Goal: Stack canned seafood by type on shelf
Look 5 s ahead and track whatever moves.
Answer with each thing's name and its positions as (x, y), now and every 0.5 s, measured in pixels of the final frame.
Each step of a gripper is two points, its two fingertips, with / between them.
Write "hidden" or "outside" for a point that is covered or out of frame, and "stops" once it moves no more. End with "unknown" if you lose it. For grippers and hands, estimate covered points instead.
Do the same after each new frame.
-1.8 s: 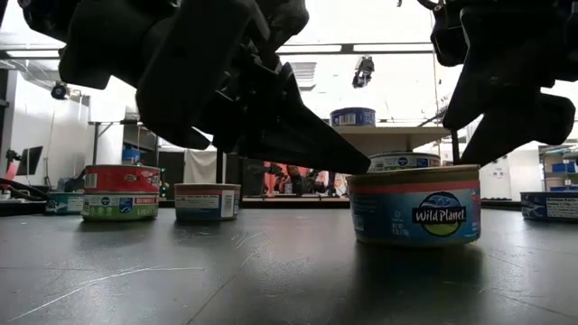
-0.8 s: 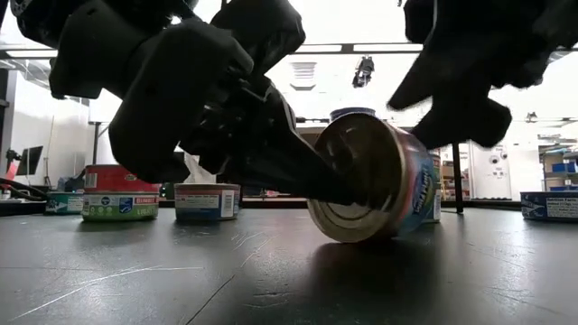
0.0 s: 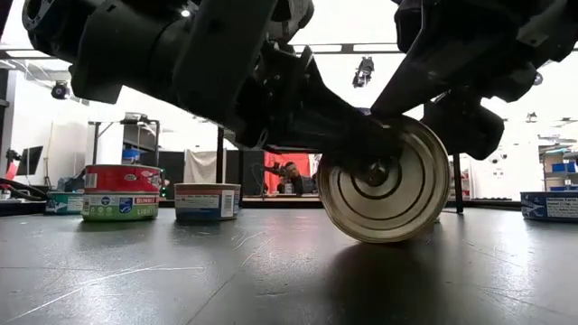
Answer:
blue Wild Planet tuna can: (384, 179) (381, 126) (378, 74) (371, 36) (352, 58) (350, 81) (368, 97) (372, 108) (365, 114) stops
left gripper: (396, 155)/(400, 144) (362, 122)/(367, 112) (329, 89)/(334, 80) (294, 58)/(298, 50) (259, 39)/(263, 31) (258, 39)/(262, 32) (256, 45)/(260, 37) (255, 48)/(259, 41) stops
right gripper: (373, 116)/(397, 145) (375, 77)/(395, 105) (376, 39)/(392, 65) (372, 13)/(386, 36) (347, 38)/(367, 56) (340, 66)/(362, 75) (358, 87)/(376, 91) (359, 100)/(378, 103) (350, 109)/(371, 111) stops

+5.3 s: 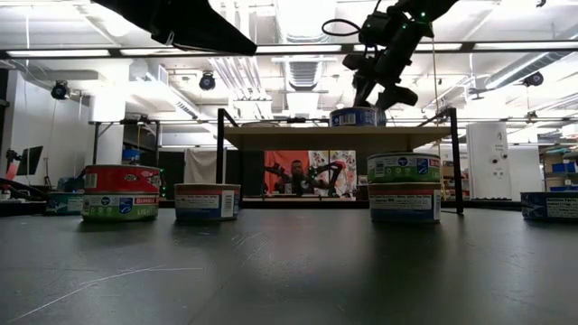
blue Wild Planet tuna can: (368, 117) (376, 117) (377, 116) (374, 116) (375, 116) (375, 116) (381, 116) (373, 94) (360, 51) (362, 0) (362, 0)
left gripper: (253, 54)/(256, 47) (253, 55)/(256, 47) (253, 55)/(256, 48) (253, 55)/(256, 48) (253, 55)/(256, 48) (252, 56)/(256, 49) (251, 57)/(256, 50) (237, 36)/(242, 30) (219, 9)/(223, 3) outside outside
right gripper: (351, 111)/(373, 116) (360, 112)/(380, 114) (362, 111)/(381, 113) (357, 110)/(378, 111) (357, 109)/(380, 112) (357, 108)/(380, 111) (364, 109)/(385, 111) (362, 84)/(382, 88) (354, 41)/(375, 46) (359, 0)/(378, 0) (357, 0)/(379, 1)

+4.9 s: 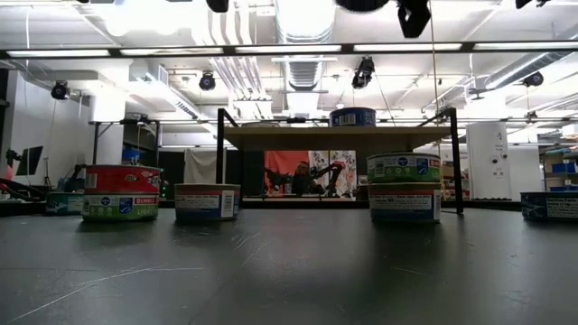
blue Wild Planet tuna can: (362, 0) (360, 2) (357, 5) (357, 7) (359, 11) (359, 8) (337, 1) (327, 0) (316, 0) hidden hidden
left gripper: outside outside (336, 0)/(326, 1) (350, 0)/(336, 9) (363, 0)/(348, 15) (364, 0)/(349, 14) (346, 0)/(332, 4) (338, 0)/(325, 3) (331, 0)/(318, 1) (318, 0)/(305, 0) (329, 0)/(314, 0)
right gripper: (358, 0)/(379, 0) (355, 0)/(377, 3) (353, 0)/(375, 6) (353, 0)/(375, 9) (356, 0)/(377, 12) (359, 0)/(384, 7) (384, 0)/(398, 0) outside outside (380, 0)/(388, 0) (369, 0)/(380, 0)

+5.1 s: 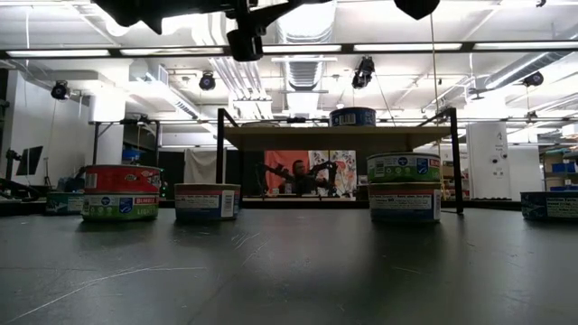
blue Wild Planet tuna can: hidden hidden hidden (378, 67) (394, 81) (403, 93) (405, 100) (405, 103) (408, 113) stops
left gripper: (332, 0)/(317, 0) (316, 0)/(309, 7) (300, 0)/(300, 14) (284, 0)/(292, 22) (261, 0)/(261, 6) outside outside outside outside outside outside
right gripper: (366, 0)/(378, 0) (372, 25)/(380, 21) (379, 50)/(382, 42) (386, 75)/(384, 62) (400, 88)/(397, 75) (410, 101)/(406, 88) (412, 107)/(407, 95) (413, 110)/(407, 97) (411, 118)/(406, 107) (406, 117)/(402, 108) (402, 110)/(400, 103)

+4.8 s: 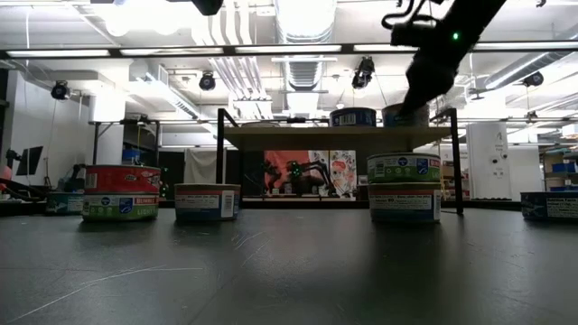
blue Wild Planet tuna can: (406, 116) (406, 116) (405, 116) (400, 118) (395, 121) stops
left gripper: outside outside (263, 6)/(256, 33) (263, 6)/(256, 33) (263, 7)/(256, 33) (262, 9)/(255, 35) (261, 11)/(254, 37) (277, 17)/(270, 52) (294, 19)/(287, 52) (301, 12)/(294, 41) (304, 16)/(296, 40)
right gripper: (401, 115)/(399, 107) (404, 102)/(401, 96) (405, 94)/(400, 89) (397, 103)/(394, 99) (389, 113)/(387, 108) (386, 111)/(383, 107) (386, 102)/(382, 98) (384, 89)/(380, 84) (398, 91)/(393, 86) (410, 106)/(405, 102) (412, 121)/(408, 117)

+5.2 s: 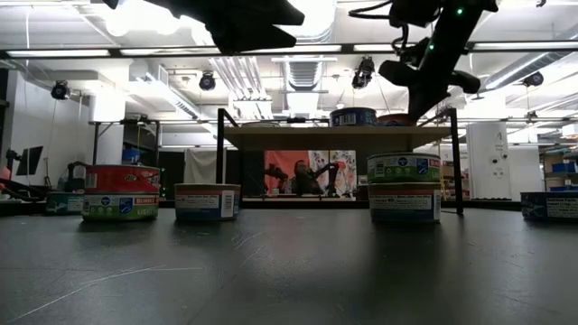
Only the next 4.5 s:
left gripper: (304, 18)/(296, 42) (304, 18)/(296, 42) (306, 24)/(298, 49) (315, 38)/(306, 62) (330, 49)/(323, 67) (344, 60)/(340, 73) (352, 77)/(348, 86) (349, 87)/(346, 97) stops
right gripper: (412, 125)/(408, 121) (407, 128)/(404, 123) (409, 121)/(404, 117) (414, 114)/(408, 109) (419, 121)/(413, 116) (423, 128)/(418, 122) (426, 138)/(420, 132) (425, 124)/(419, 116) (430, 116)/(425, 110) (432, 148)/(427, 142)

